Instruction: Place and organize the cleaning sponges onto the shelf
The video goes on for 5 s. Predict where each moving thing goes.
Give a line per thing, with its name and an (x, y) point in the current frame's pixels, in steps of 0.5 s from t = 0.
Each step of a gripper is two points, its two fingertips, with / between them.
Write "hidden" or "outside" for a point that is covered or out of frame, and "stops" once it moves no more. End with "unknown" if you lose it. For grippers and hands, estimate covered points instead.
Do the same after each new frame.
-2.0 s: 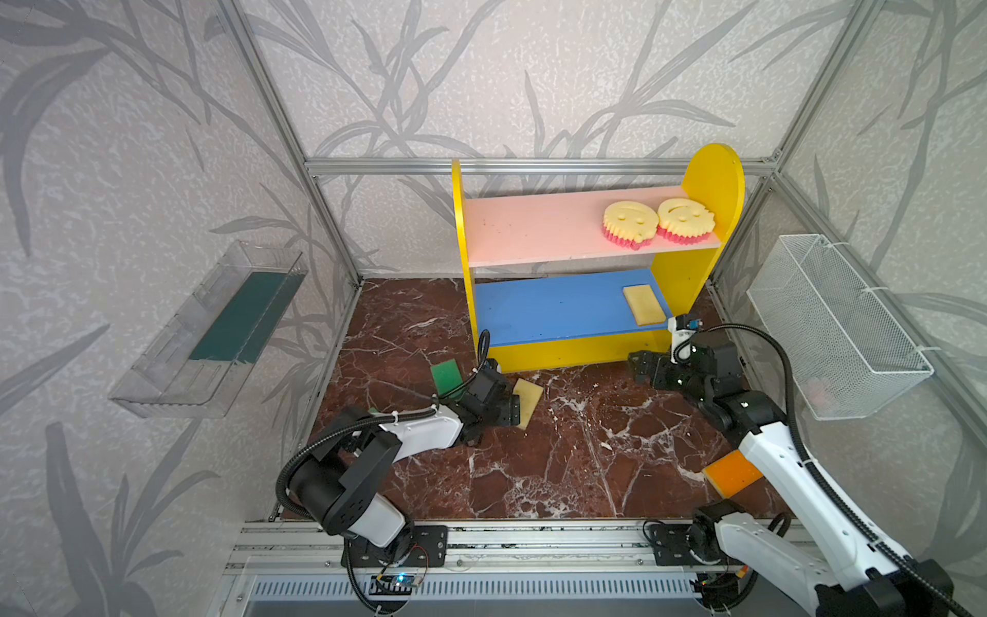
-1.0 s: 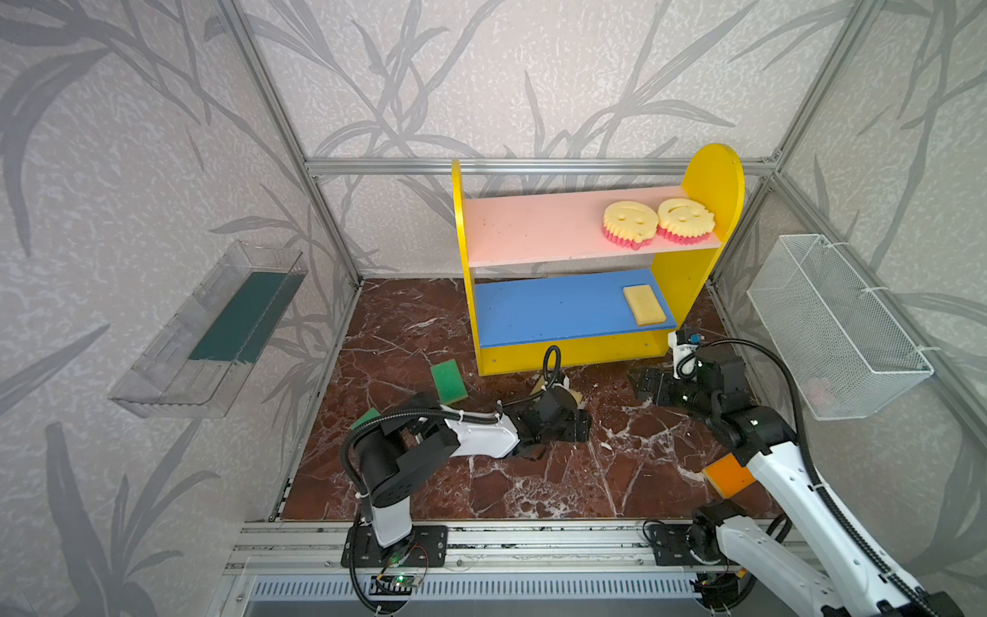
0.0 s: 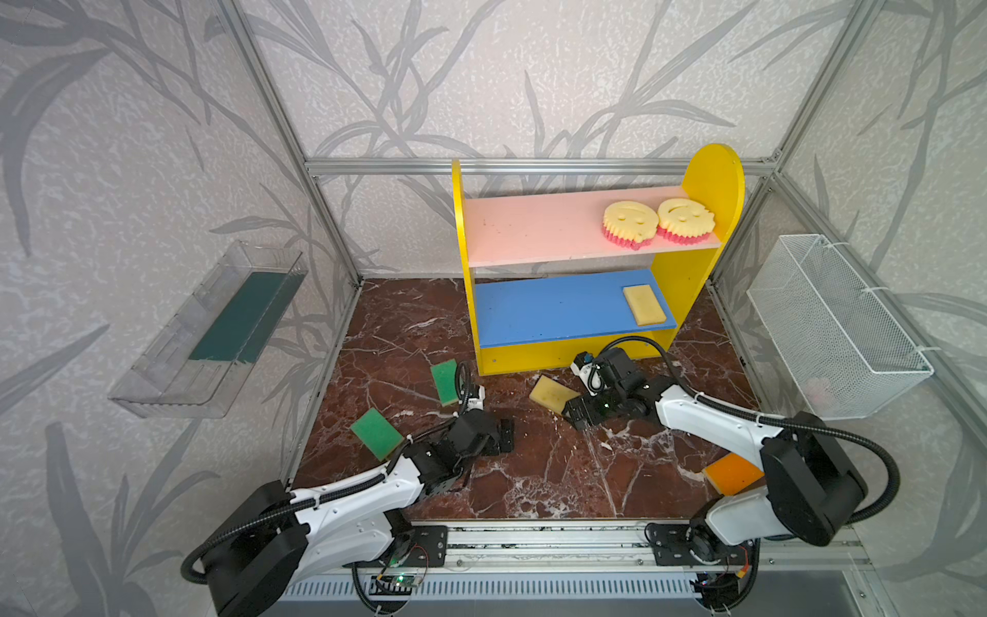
yellow rectangular sponge: (555, 396) (552, 396) (550, 396) (549, 396) (560, 377) (597, 351) (612, 322) (615, 307) stops
robot's right gripper: (563, 416)/(591, 401) (553, 406)/(579, 389) (548, 421)/(572, 399) (554, 417)/(572, 401) (561, 402)/(577, 390) (597, 379)/(618, 372) (607, 343)/(629, 341) (610, 327)/(631, 326) (610, 322)/(633, 321) stops

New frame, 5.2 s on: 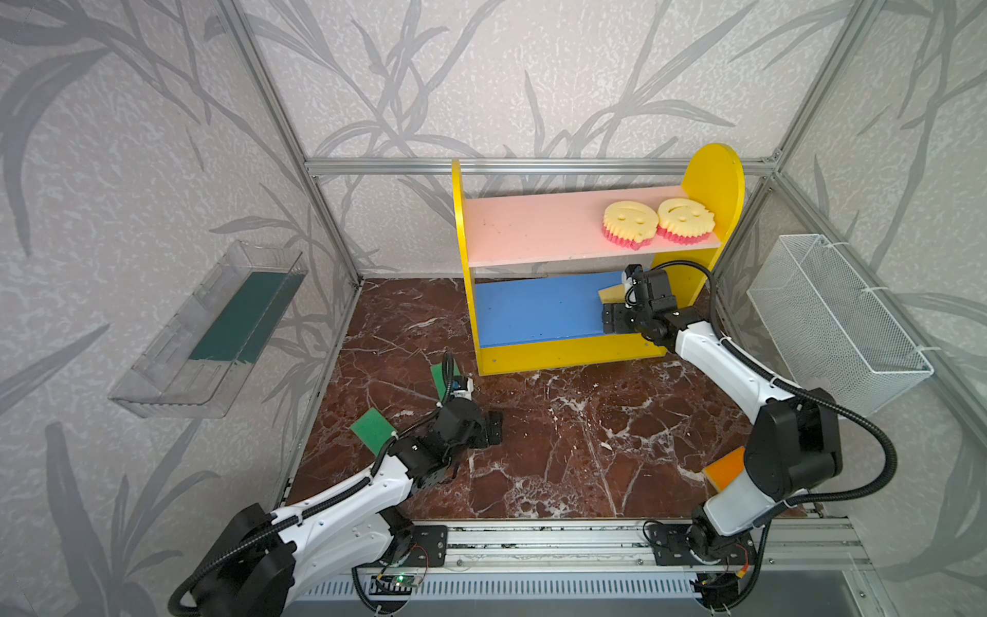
orange and yellow sponge: (733, 472) (733, 472) (733, 472) (733, 472) (733, 472) (733, 472) (733, 472) (732, 472) (727, 468) (707, 446) (680, 427)
robot's left gripper: (466, 417)/(501, 415) (465, 418)/(500, 416) (464, 418)/(499, 416) (464, 418)/(499, 416) (464, 418)/(499, 416) (465, 413)/(501, 411) (480, 418)/(514, 419) (490, 426)/(521, 426) stops
robot's right gripper: (604, 314)/(636, 313) (600, 317)/(633, 314) (601, 316)/(629, 314) (607, 315)/(635, 313) (602, 308)/(635, 304) (617, 324)/(653, 324) (655, 401)/(695, 418) (688, 436)/(721, 471) (681, 441)/(712, 476) (664, 423)/(695, 453) (619, 396)/(647, 416)

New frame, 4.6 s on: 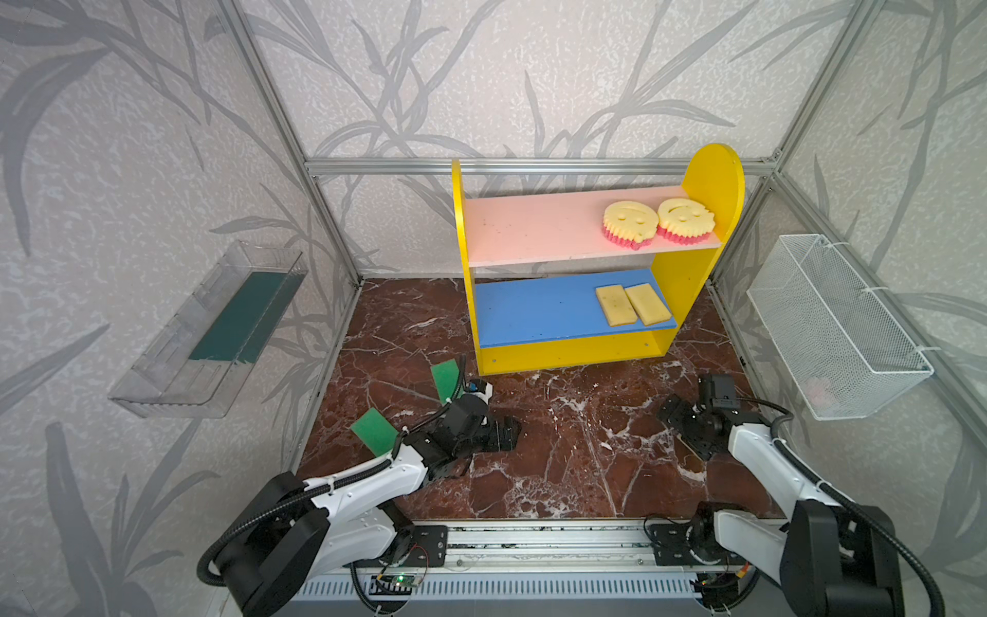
orange and yellow sponge: (702, 440) (672, 422) (656, 412) (655, 410) (655, 410) (644, 408) (625, 401) (610, 387) (601, 381) (594, 381) (563, 366)
robot's left gripper: (490, 427)/(521, 427) (490, 426)/(521, 426) (489, 425)/(520, 426) (487, 425)/(519, 426) (498, 425)/(529, 427) (527, 420)/(556, 428) (548, 413)/(572, 421) (572, 401)/(592, 408) (590, 395)/(599, 398) (588, 397)/(589, 397) (559, 385)/(559, 385)
robot's right gripper: (656, 413)/(685, 441) (619, 394)/(648, 413) (641, 405)/(676, 427) (642, 391)/(677, 409) (646, 397)/(670, 410) (639, 401)/(656, 411) (618, 396)/(636, 405) (599, 379)/(616, 387) (594, 371)/(610, 378) (591, 368)/(614, 377) (608, 359)/(633, 368)

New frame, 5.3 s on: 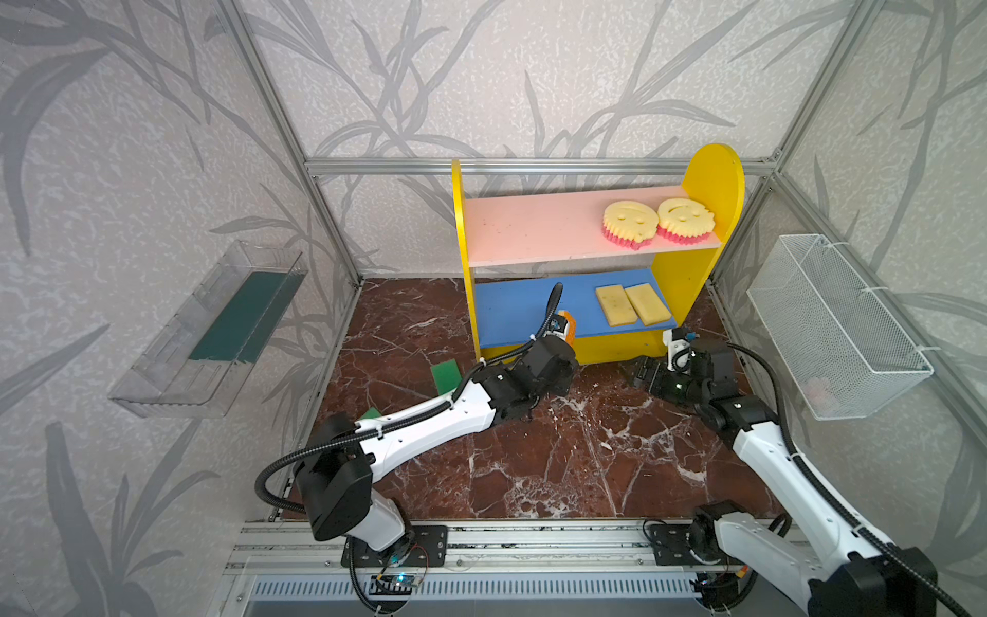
orange and yellow sponge: (564, 333) (575, 308) (598, 302) (605, 305) (608, 307) (604, 310) stops
robot's left gripper: (560, 360)/(560, 360) (565, 334)/(565, 334) (581, 323)/(581, 324) (585, 319)/(602, 328) (594, 320)/(616, 332) (594, 323)/(619, 335) (557, 342)/(587, 354) (507, 388)/(536, 397) stops
robot's right gripper: (618, 366)/(643, 377) (620, 370)/(644, 380) (621, 372)/(644, 382) (620, 376)/(644, 388) (622, 375)/(646, 388) (622, 375)/(643, 388) (621, 358)/(634, 369) (608, 340)/(618, 353) (594, 330)/(601, 340) (593, 327)/(599, 335) (593, 328)/(596, 333)

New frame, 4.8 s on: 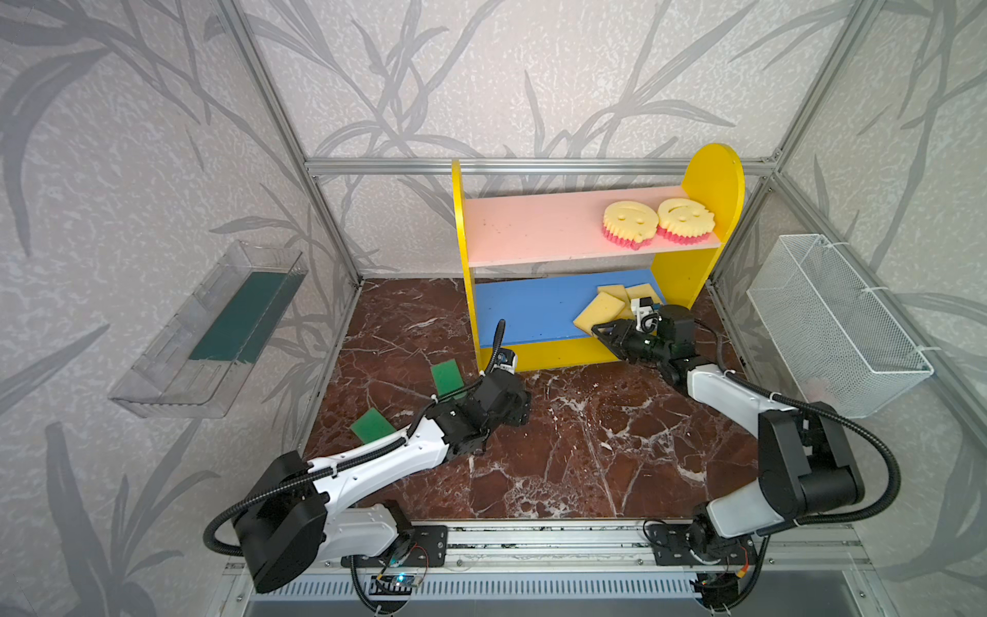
orange and yellow sponge: (598, 313) (595, 308) (583, 309) (572, 317) stops
robot's left gripper: (501, 388)/(530, 395) (501, 388)/(529, 395) (500, 389)/(529, 395) (500, 390)/(528, 396) (500, 391)/(528, 398) (504, 388)/(532, 394) (517, 375)/(545, 381) (509, 383)/(537, 388) (499, 389)/(527, 393) stops
robot's right gripper: (593, 328)/(597, 335) (593, 327)/(596, 331) (590, 317)/(594, 320) (584, 321)/(591, 326) (587, 320)/(601, 327) (594, 312)/(610, 318) (597, 310)/(618, 315) (574, 334)/(599, 325) (571, 332)/(595, 321) (569, 326)/(584, 320) (575, 317)/(582, 316)

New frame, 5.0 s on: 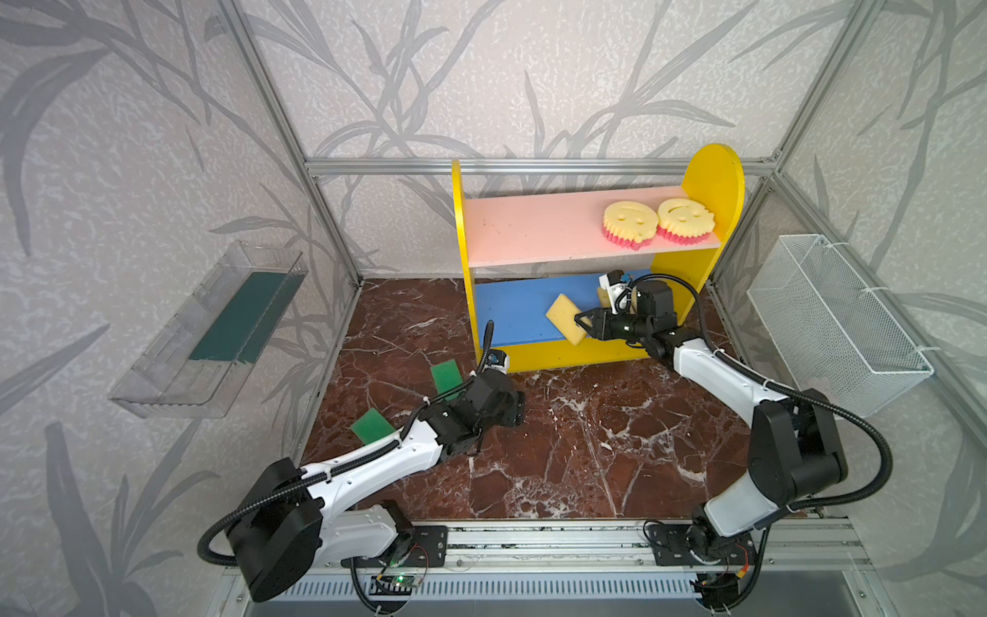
orange and yellow sponge: (568, 319) (575, 322) (575, 322) (575, 322) (575, 322) (576, 318) (580, 313) (590, 310) (598, 310) stops
robot's right gripper: (575, 317)/(582, 316) (593, 312)/(600, 314) (579, 302)/(605, 305) (555, 331)/(585, 318) (555, 333)/(585, 318) (558, 327)/(582, 317) (562, 311)/(587, 306) (577, 307)/(603, 303) (584, 307)/(614, 304) stops

